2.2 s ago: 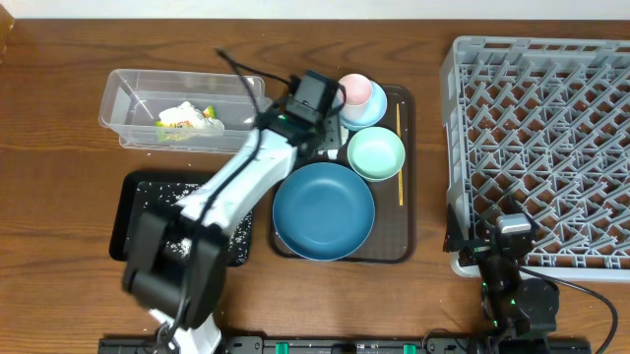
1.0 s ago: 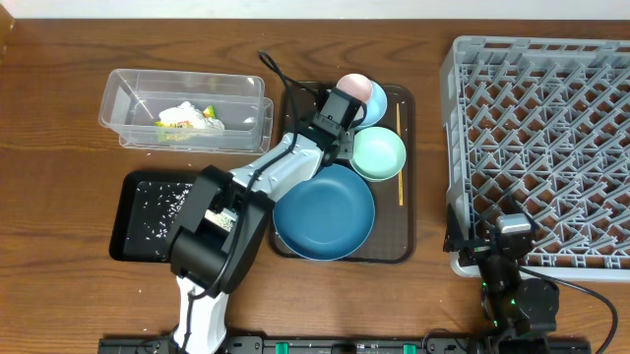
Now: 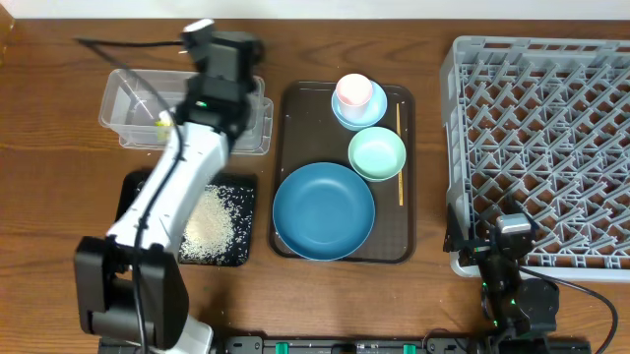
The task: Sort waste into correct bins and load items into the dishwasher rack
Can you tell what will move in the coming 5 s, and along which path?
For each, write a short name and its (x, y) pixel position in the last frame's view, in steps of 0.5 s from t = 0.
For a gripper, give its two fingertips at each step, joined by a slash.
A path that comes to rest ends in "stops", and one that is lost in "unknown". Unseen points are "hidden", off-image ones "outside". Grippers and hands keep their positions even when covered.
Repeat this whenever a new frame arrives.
robot's left gripper: (213, 68)/(216, 66) (170, 95)/(201, 75) (63, 113)/(97, 71) (31, 184)/(52, 131) stops
robot's right gripper: (450, 205)/(504, 198) (450, 205)/(504, 198) (450, 205)/(504, 198) (450, 205)/(504, 198) (431, 214)/(468, 193) (453, 219)/(468, 192) (373, 165)/(403, 141) (266, 228)/(302, 189) (268, 259)/(291, 229) (275, 258)/(290, 240) (272, 249)/(285, 233)

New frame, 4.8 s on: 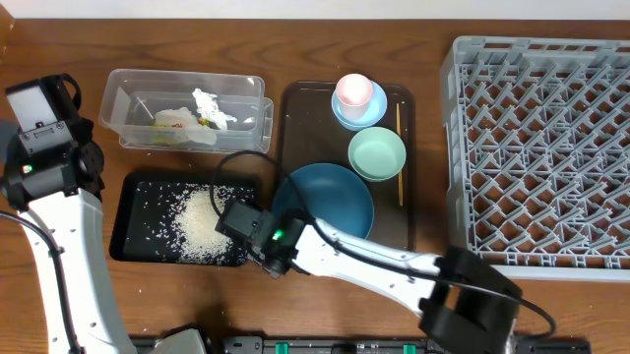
large dark blue plate: (323, 211) (323, 211) (323, 211) (314, 200) (371, 138) (469, 105) (515, 92) (525, 85) (534, 79) (572, 78) (609, 84)
robot's right gripper: (271, 252)/(287, 233) (278, 252)/(291, 236) (282, 247)/(290, 238) (281, 236)/(281, 236) (316, 166)/(316, 166) (453, 86)/(453, 86) (517, 52)/(517, 52) (523, 51)/(523, 51) (536, 58)/(536, 58) (581, 54)/(581, 54) outside

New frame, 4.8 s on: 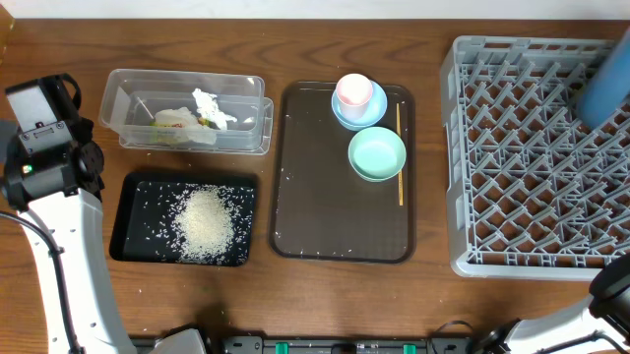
large dark blue plate: (610, 79) (605, 96) (601, 107) (600, 103) (605, 104) (617, 110) (625, 121) (623, 143) (620, 164) stops
robot's right gripper: outside outside (628, 86)/(628, 86) outside outside outside outside outside (530, 54)/(563, 68) (332, 119)/(377, 108) (329, 159)/(356, 148)

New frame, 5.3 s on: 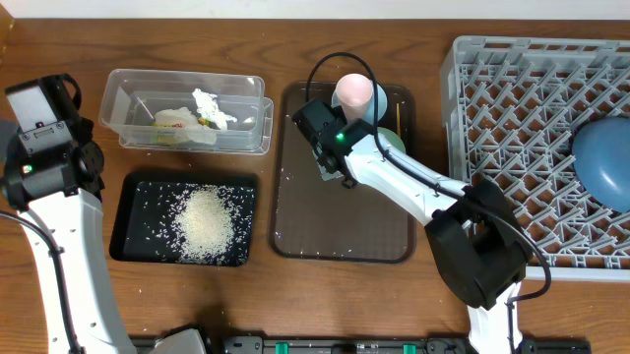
mint green bowl: (376, 154) (376, 154) (375, 156) (374, 163) (376, 167) (413, 174) (463, 181) (505, 188) (500, 188) (516, 187) (524, 205)
robot's right gripper: (342, 159)/(352, 156) (346, 164)/(355, 161) (348, 168)/(356, 166) (350, 172)/(355, 171) (351, 178)/(351, 178) (448, 123)/(448, 123) (494, 164)/(494, 164) (503, 178)/(503, 178) (506, 177)/(506, 177) (521, 179)/(521, 179) (550, 179)/(561, 193)

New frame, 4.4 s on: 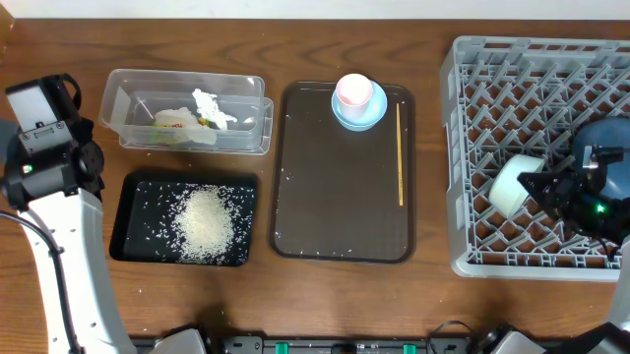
mint green bowl: (515, 185) (523, 203) (530, 217) (534, 218) (534, 218) (534, 219) (534, 220) (534, 222) (533, 225) stops
robot's right gripper: (520, 178)/(520, 178) (547, 179)/(558, 193) (563, 182)/(576, 198) (574, 193)/(574, 193) (554, 188)/(554, 188) (542, 200)/(542, 200) (547, 214)/(547, 214) (558, 220)/(558, 220) (548, 226)/(548, 226) (545, 189)/(550, 194) (441, 119)/(471, 126)

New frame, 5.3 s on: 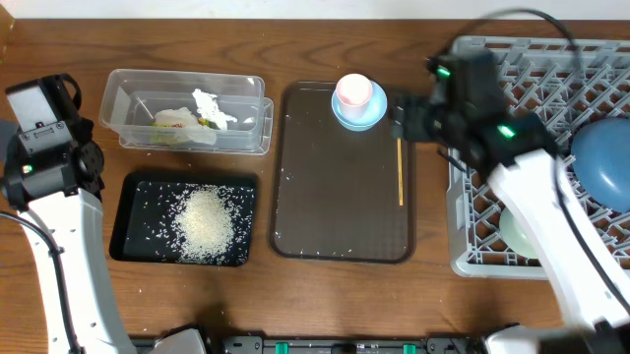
wooden chopsticks: (400, 154) (400, 154) (398, 154) (408, 152) (485, 94) (476, 108) (468, 122) hidden hidden hidden hidden
robot's right gripper: (388, 110)/(431, 112) (380, 147)/(406, 147) (382, 156)/(400, 156) (393, 159)/(393, 159) (485, 99)/(485, 99) (496, 97)/(496, 97) (470, 111)/(492, 113) (414, 93)/(438, 93) (331, 86)/(361, 78) (329, 110)/(353, 101) (346, 105)/(346, 105)

